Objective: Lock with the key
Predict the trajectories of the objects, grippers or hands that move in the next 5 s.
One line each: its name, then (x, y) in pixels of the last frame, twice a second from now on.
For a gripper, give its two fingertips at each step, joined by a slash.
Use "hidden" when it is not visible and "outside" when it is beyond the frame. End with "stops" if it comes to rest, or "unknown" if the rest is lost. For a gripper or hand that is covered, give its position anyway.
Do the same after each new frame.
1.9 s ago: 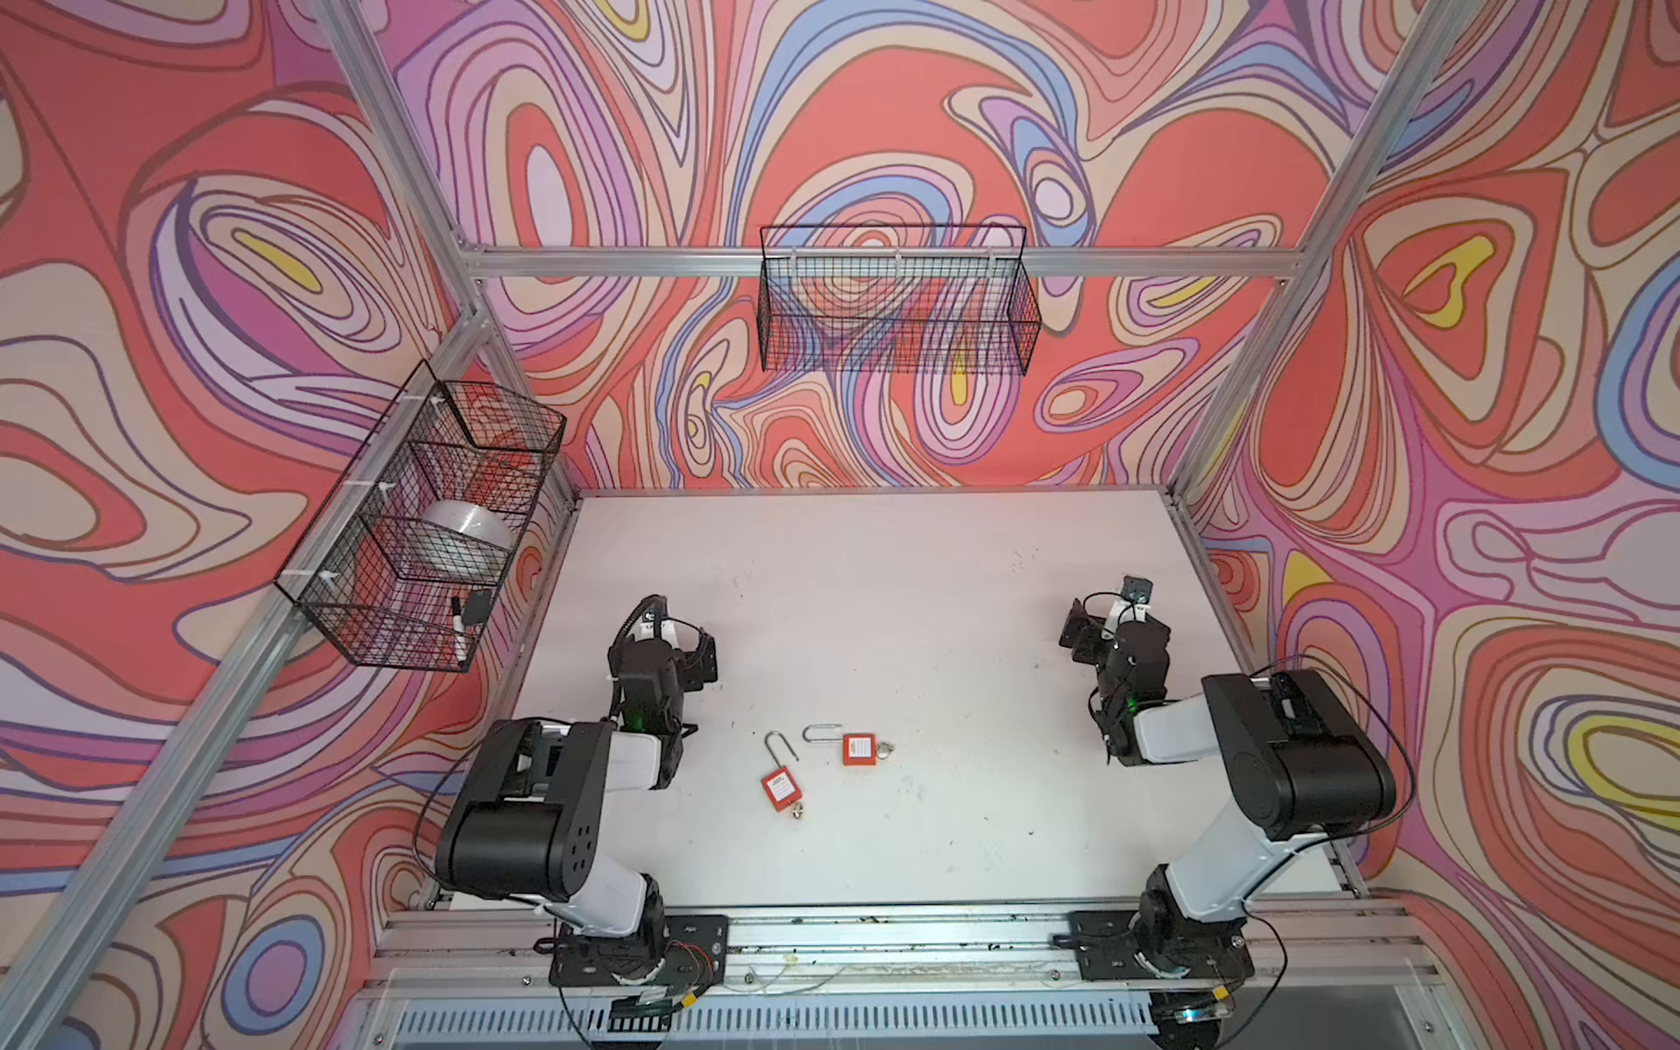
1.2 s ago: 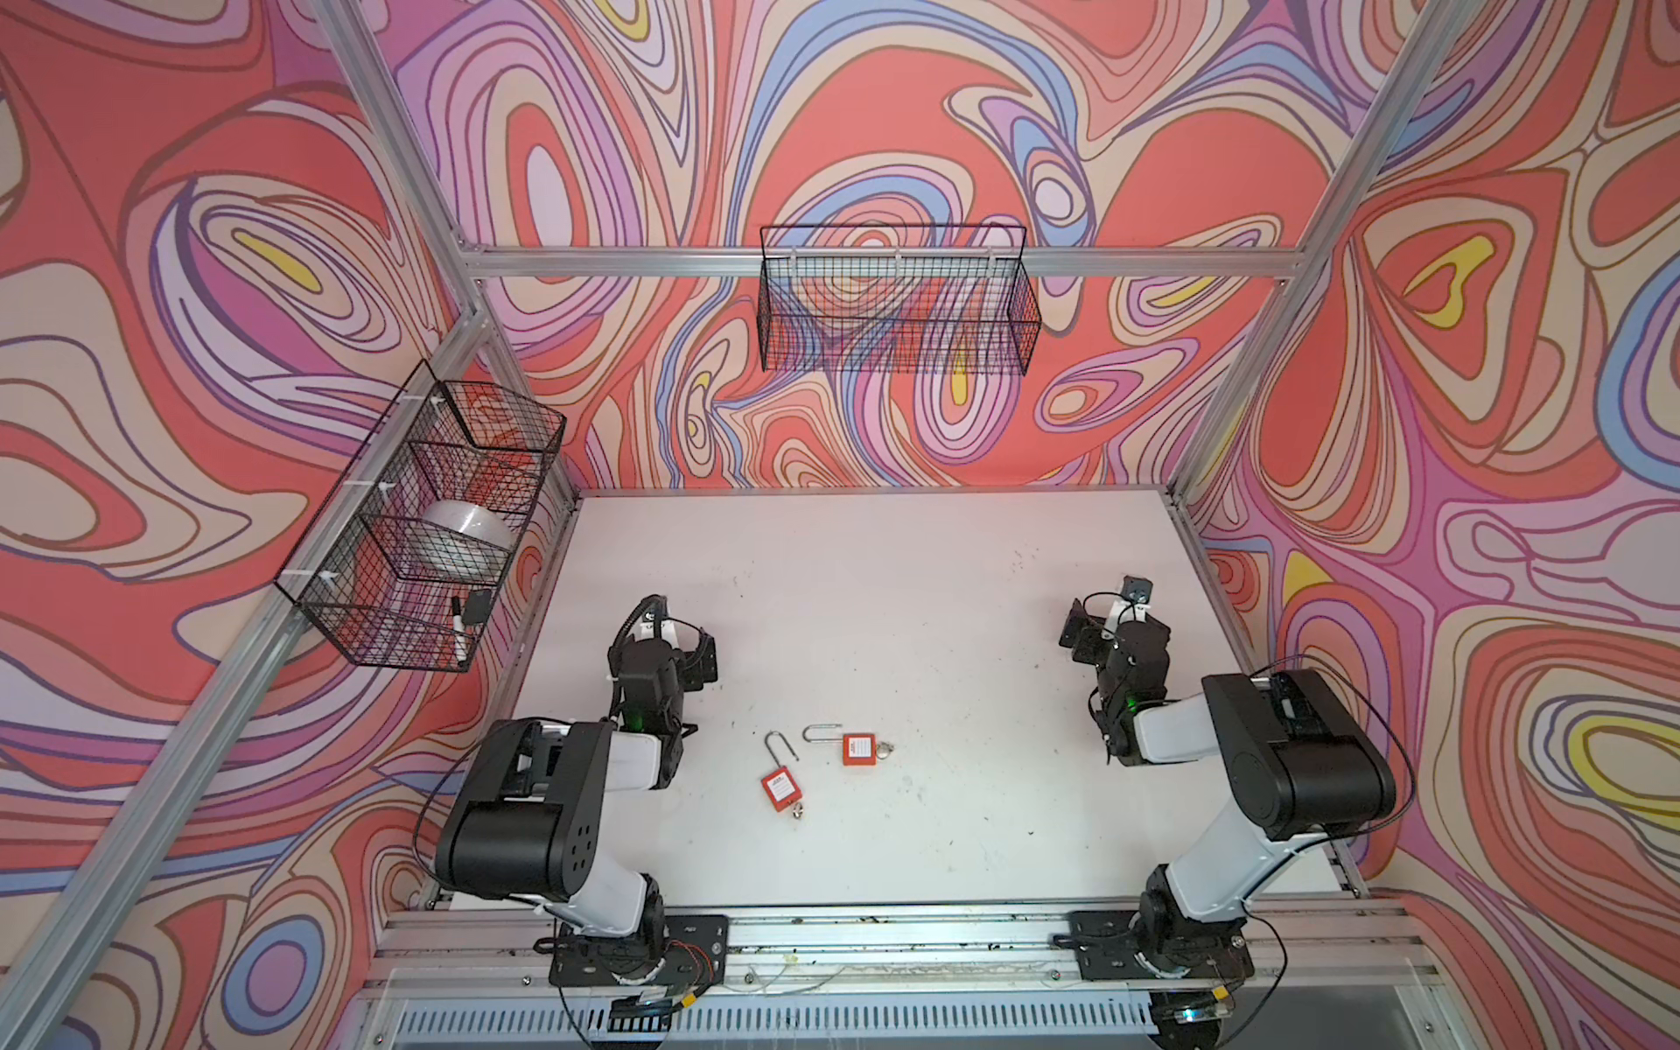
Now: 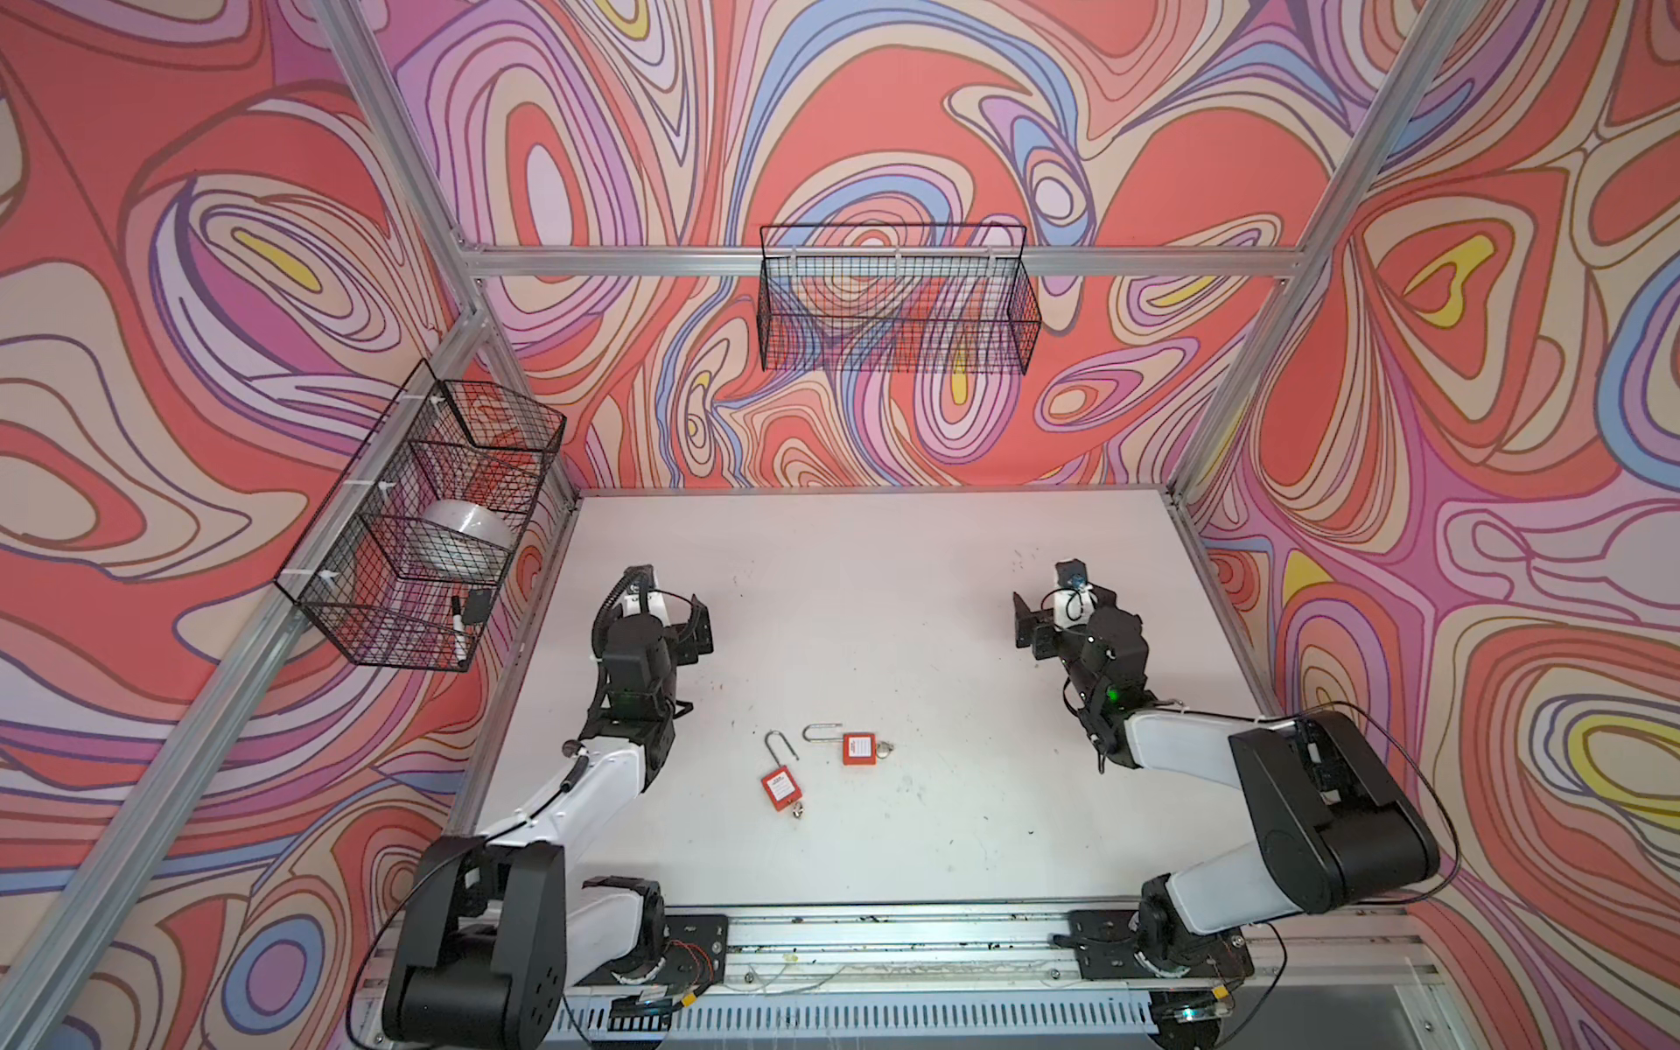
red padlock: (780, 777) (780, 777) (780, 777) (780, 777) (780, 774) (782, 774) (782, 770) (788, 748) (811, 698) (831, 659) (832, 648)
robot's left gripper: (624, 606)/(691, 598) (630, 643)/(697, 625) (636, 631)/(703, 613) (633, 639)/(701, 621) (638, 642)/(705, 624) (640, 646)/(705, 627) (663, 681)/(717, 657) (691, 716)/(733, 687) (786, 679)/(812, 656) (830, 652)/(848, 634) (837, 642)/(843, 637)
robot's right gripper: (1014, 597)/(1074, 583) (826, 720)/(850, 657) (791, 796)/(798, 729) (764, 800)/(772, 734) (778, 794)/(784, 747) (795, 798)/(802, 761) (799, 791)/(803, 765) (802, 760)/(809, 738) (833, 679)/(843, 663) (837, 672)/(847, 655) (836, 671)/(853, 644)

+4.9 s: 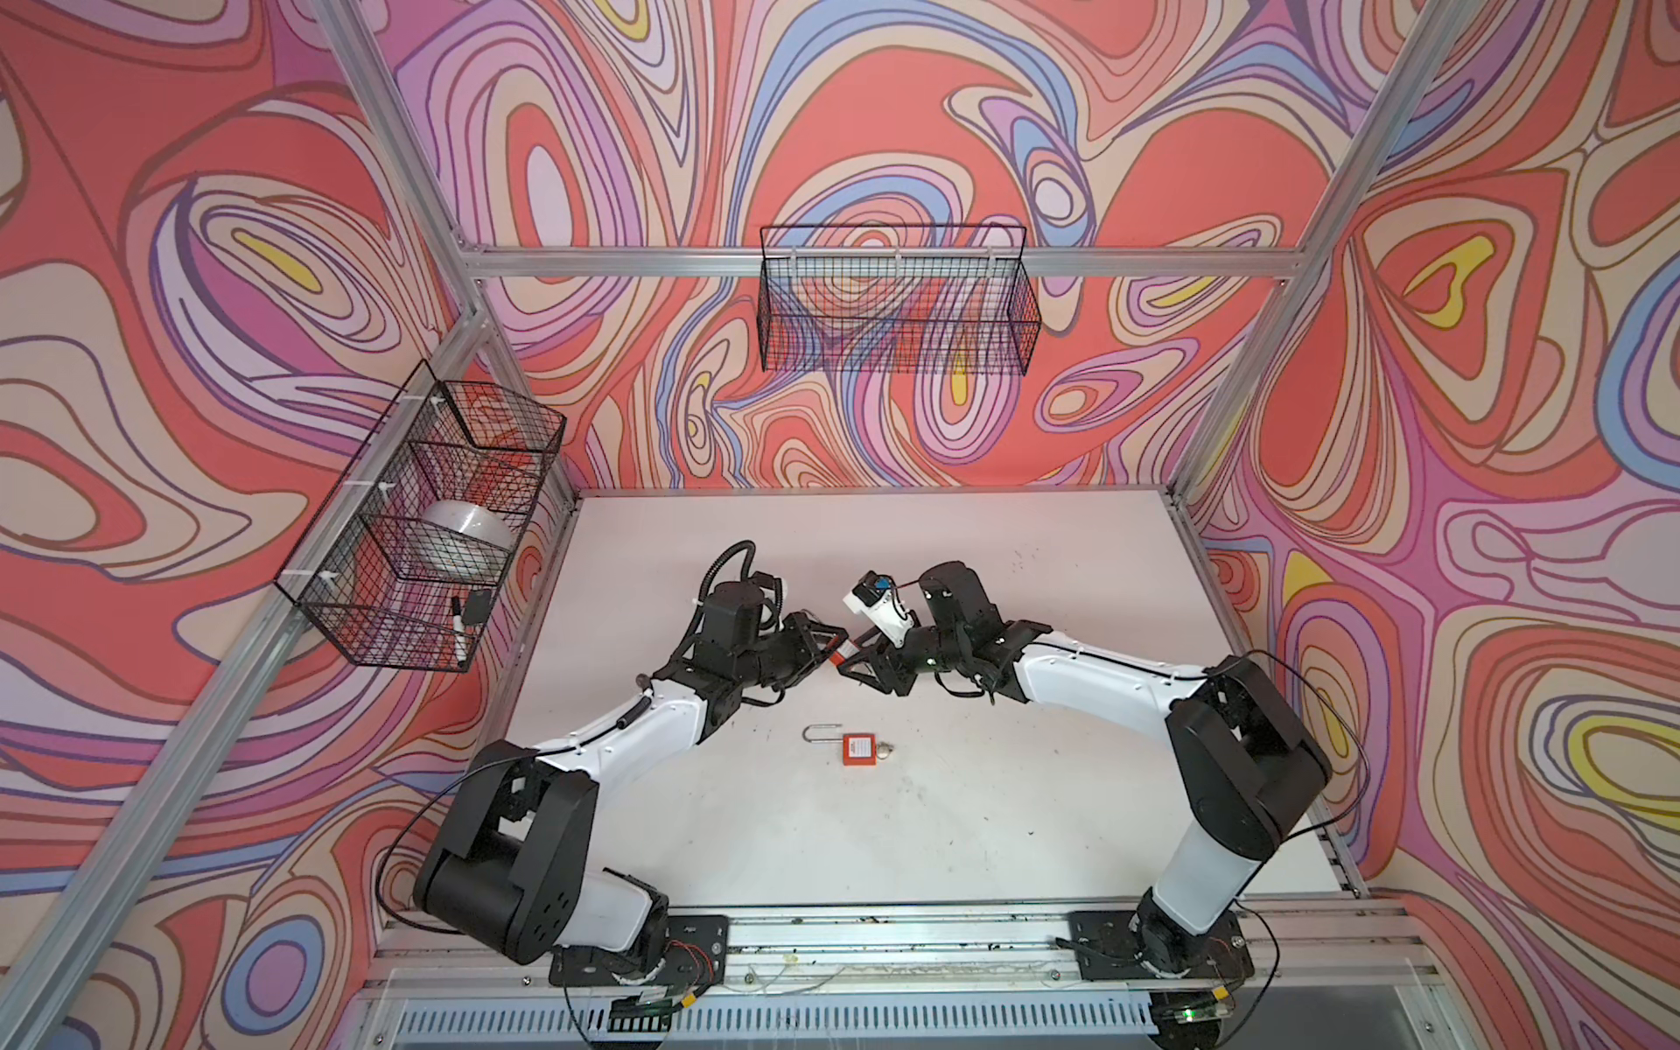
red padlock: (832, 654) (830, 612) (837, 580) (843, 559) stops
robot's left gripper: (838, 641)/(842, 637) (829, 605)/(836, 599) (839, 561)/(843, 555) (847, 553)/(849, 548) (843, 553)/(850, 541) (793, 548)/(804, 533) (807, 543)/(817, 527) (810, 532)/(811, 530) (814, 531)/(815, 530) (828, 537)/(831, 532) (842, 548)/(847, 540)
robot's right gripper: (839, 669)/(851, 650) (874, 619)/(897, 609) (868, 570)/(870, 584) (859, 559)/(854, 568) stops

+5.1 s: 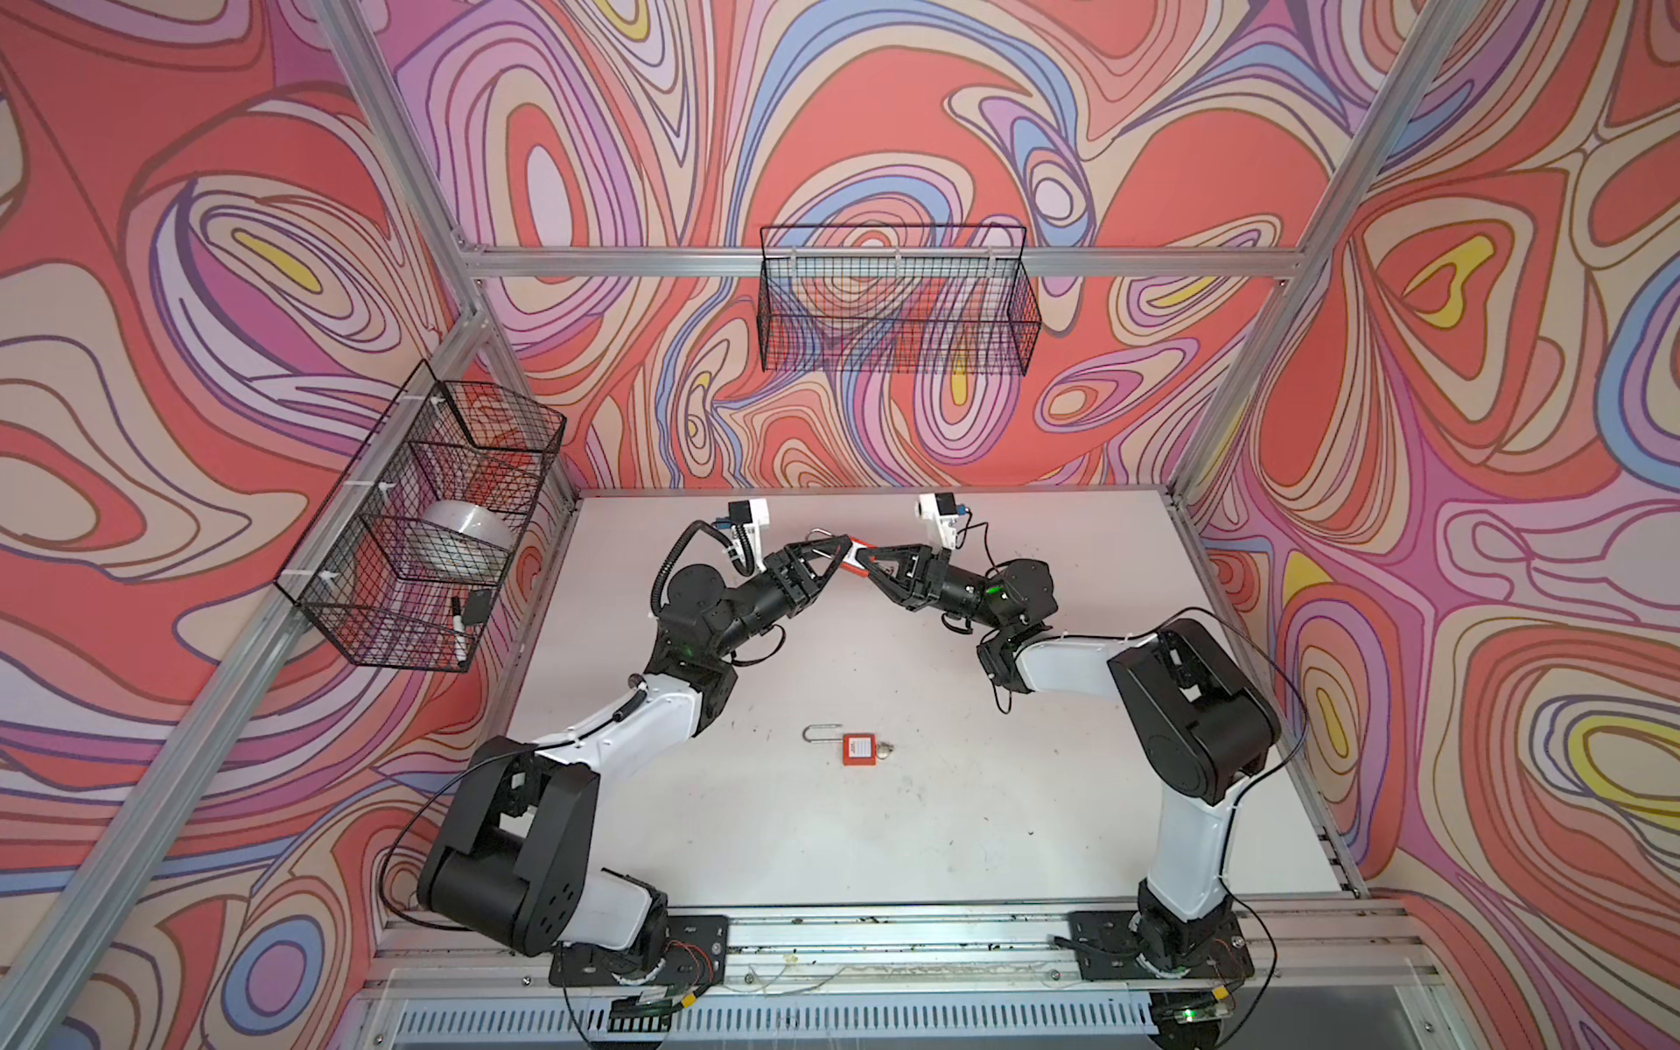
red padlock: (848, 551) (850, 553) (850, 554) (850, 555) (850, 559) (850, 559) (850, 559) (844, 560) (834, 562) (824, 564) (825, 637)
small key: hidden hidden (882, 572) (882, 573) (882, 577) (882, 577) (884, 577) (886, 582) (888, 590) (890, 597) (907, 617)
robot's left gripper: (844, 550)/(849, 542) (846, 549)/(848, 546) (846, 551)/(849, 547) (846, 553)/(849, 549) (846, 555)/(848, 551) (845, 556)/(848, 552) (845, 556)/(848, 552) (846, 556)/(849, 552) (843, 556)/(846, 551) (816, 550)/(819, 546) (822, 657)/(828, 652)
robot's right gripper: (857, 553)/(855, 556) (860, 551)/(854, 557) (878, 555)/(869, 566) (879, 567)/(872, 577) (874, 578)/(870, 586) (889, 582)/(888, 587) (894, 564)/(893, 565) (887, 571)/(886, 571) (885, 574)/(885, 574) (902, 596)/(902, 596) (922, 613)/(922, 613)

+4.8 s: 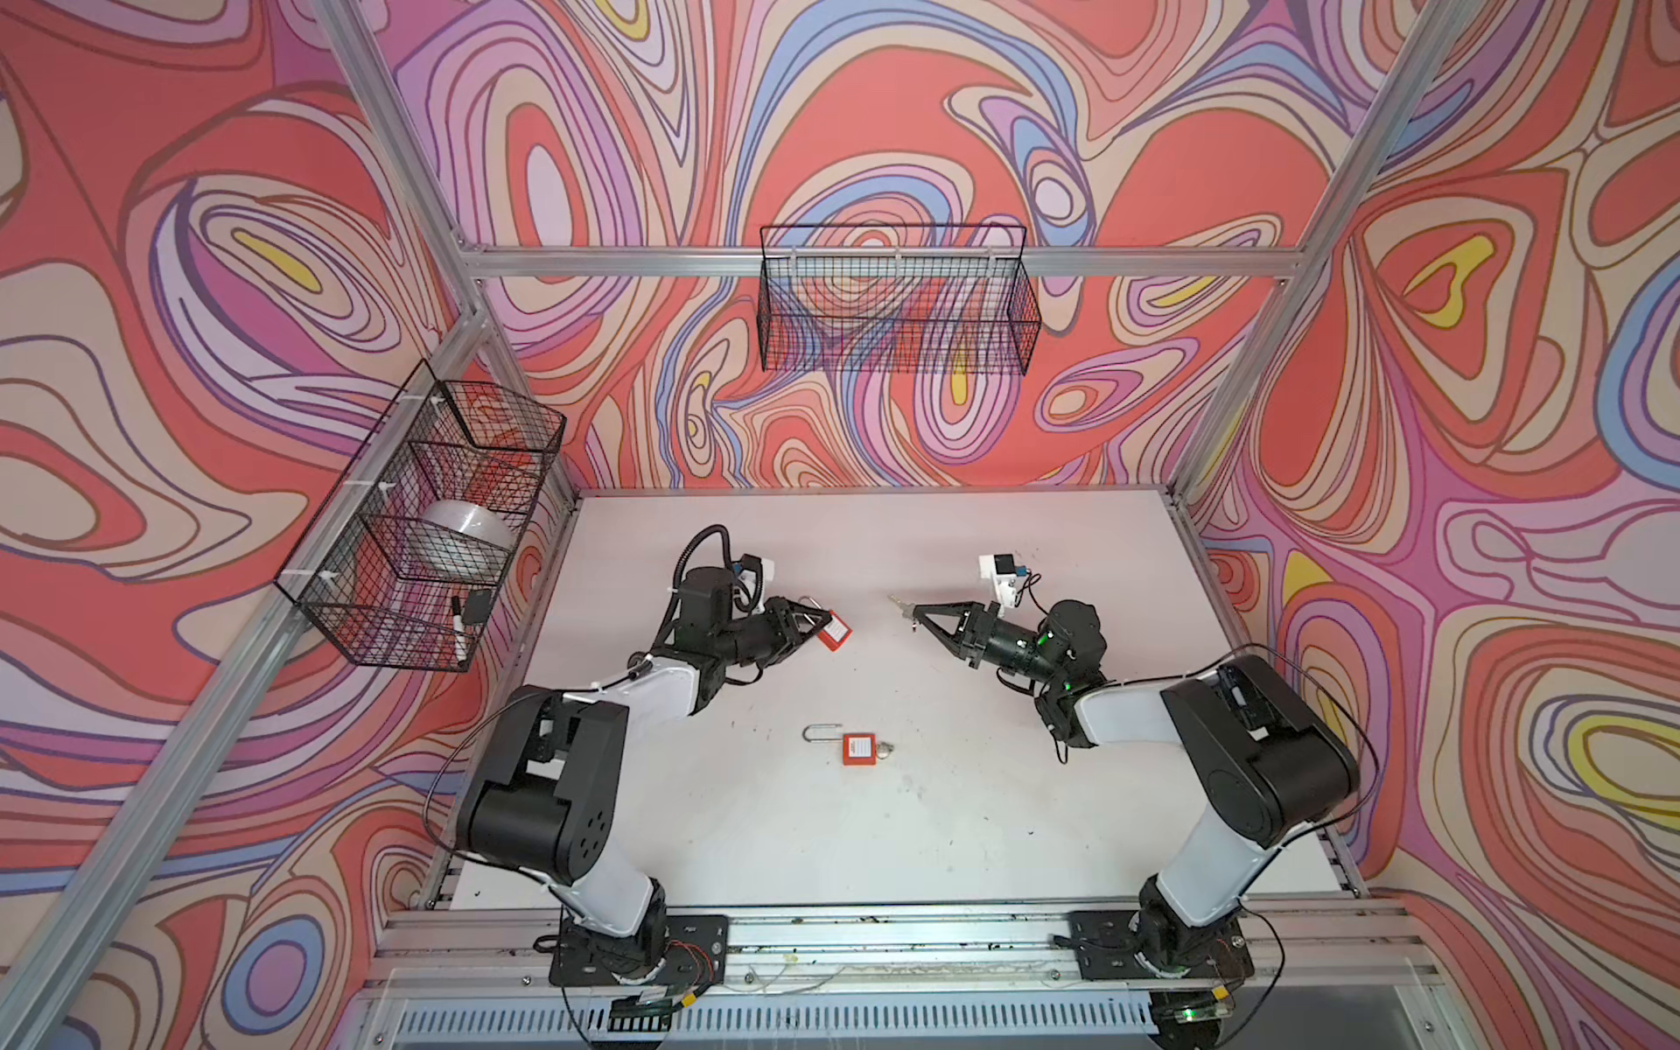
red padlock: (824, 625) (826, 660) (829, 668) (835, 665) stops
small key: (906, 612) (910, 627) (911, 634) (911, 635) (900, 655) (890, 669) (883, 676) (877, 677) stops
robot's left gripper: (823, 624)/(828, 619) (823, 670)/(830, 665) (819, 673)/(833, 664) (823, 659)/(845, 646) (820, 655)/(844, 641) (830, 657)/(854, 644) (835, 656)/(858, 641) (827, 648)/(853, 634) stops
robot's right gripper: (916, 610)/(916, 610) (924, 631)/(924, 631) (923, 638)/(923, 638) (920, 640)/(920, 640) (913, 655)/(913, 655) (899, 673)/(899, 673) (895, 678)/(895, 678) (890, 677)/(890, 677) (880, 673)/(880, 674) stops

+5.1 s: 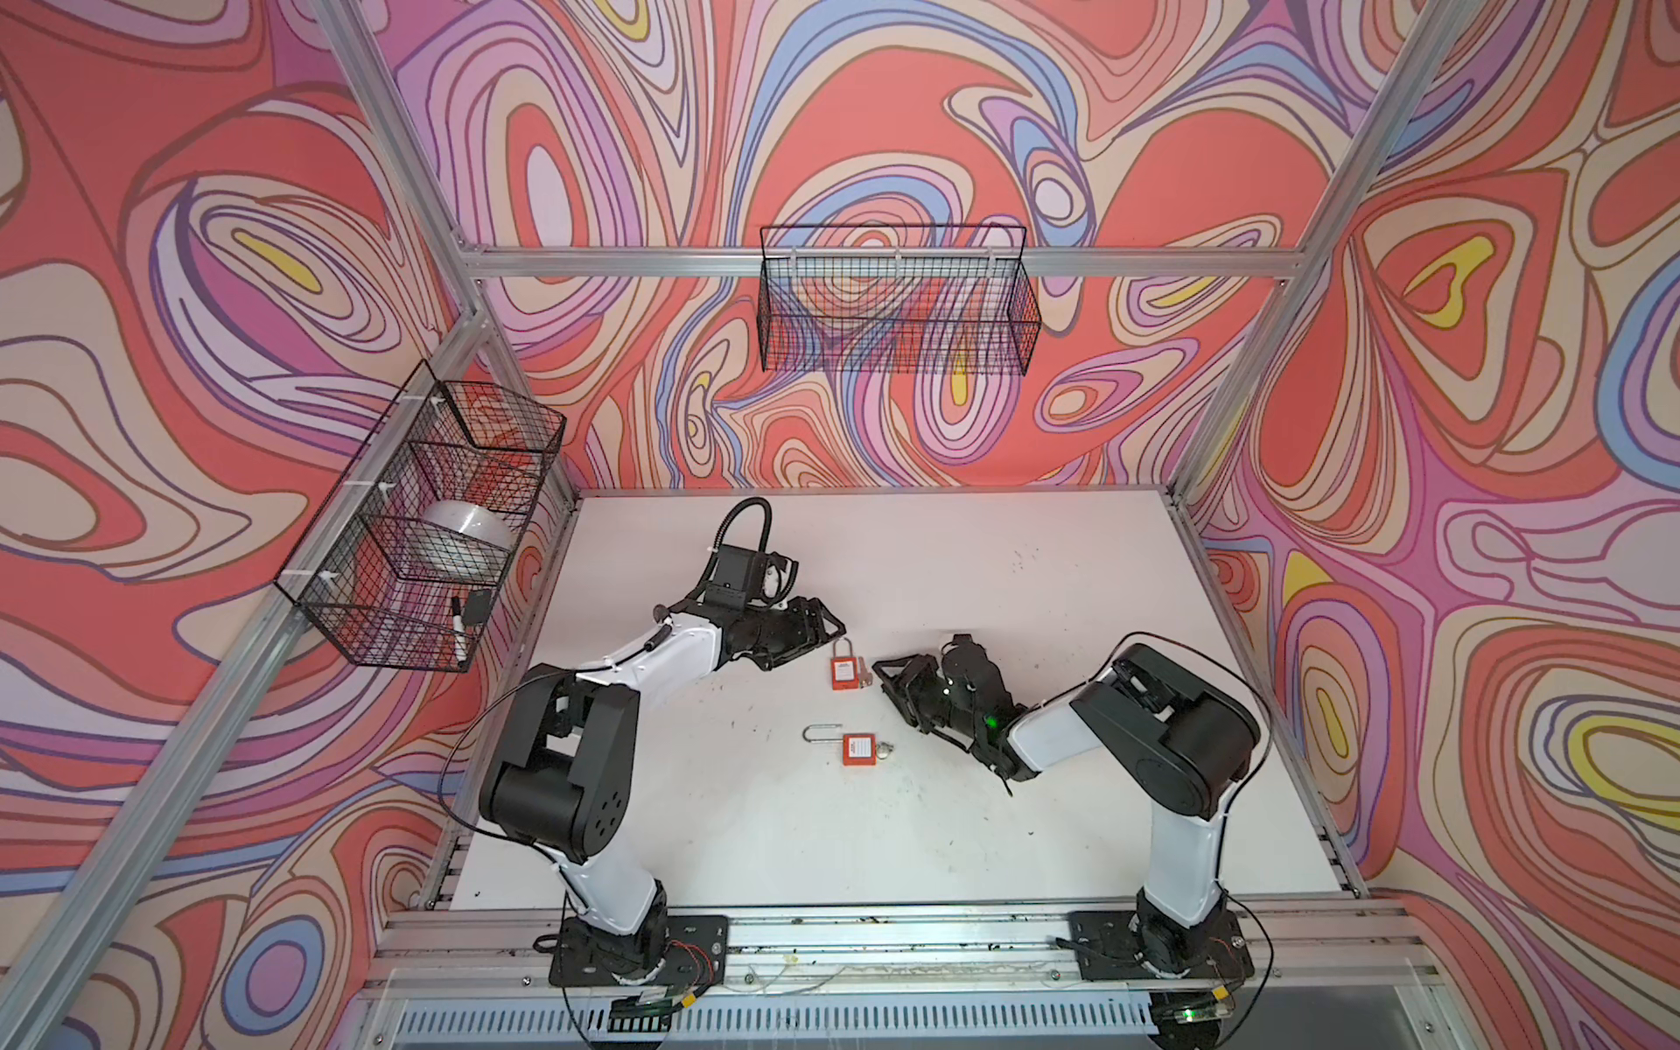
red padlock: (850, 745) (850, 745) (850, 745) (850, 745) (850, 745) (841, 743) (838, 743) (824, 733) (817, 726) (818, 702) (827, 634)
robot's left gripper: (814, 644)/(843, 630) (797, 647)/(825, 631) (785, 672)/(813, 654) (782, 695)/(809, 676) (781, 716)/(809, 694) (789, 719)/(813, 696) (785, 749)/(809, 724) (797, 739)/(817, 714) (814, 727)/(822, 716) (817, 710)/(822, 704) (829, 613)/(831, 608)
robot's right gripper: (876, 664)/(883, 681) (883, 616)/(905, 613) (872, 724)/(883, 695) (857, 757)/(864, 722) (861, 768)/(866, 736) (852, 762)/(856, 737) (851, 763)/(854, 740) (836, 750)/(841, 728) (824, 742)/(829, 722) (821, 735)/(832, 704) (884, 598)/(898, 595)

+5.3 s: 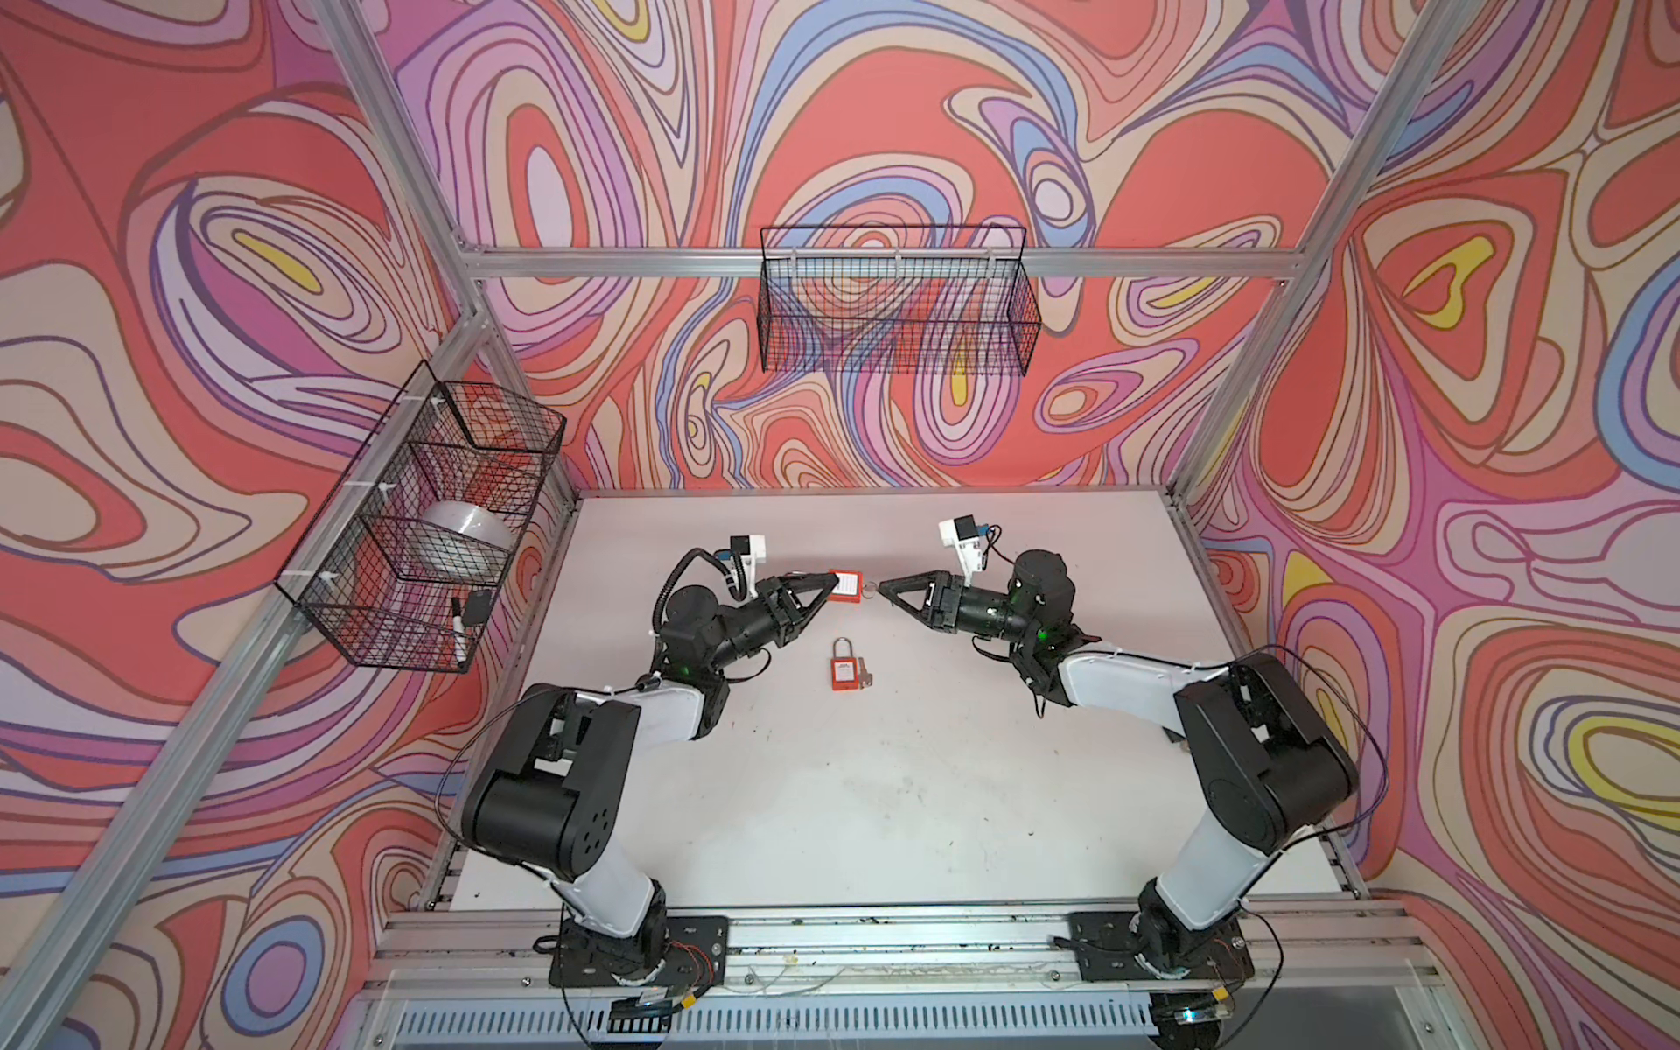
robot's left gripper: (835, 584)/(837, 580) (836, 573)/(837, 569) (836, 573)/(837, 569) (831, 575)/(836, 564) (804, 577)/(811, 562) (802, 570)/(807, 557) (804, 566)/(806, 563) (804, 564)/(805, 563) (808, 565)/(808, 564) (822, 579)/(825, 571) (838, 582)/(842, 572)
robot's right gripper: (881, 585)/(887, 591) (848, 578)/(850, 587) stops

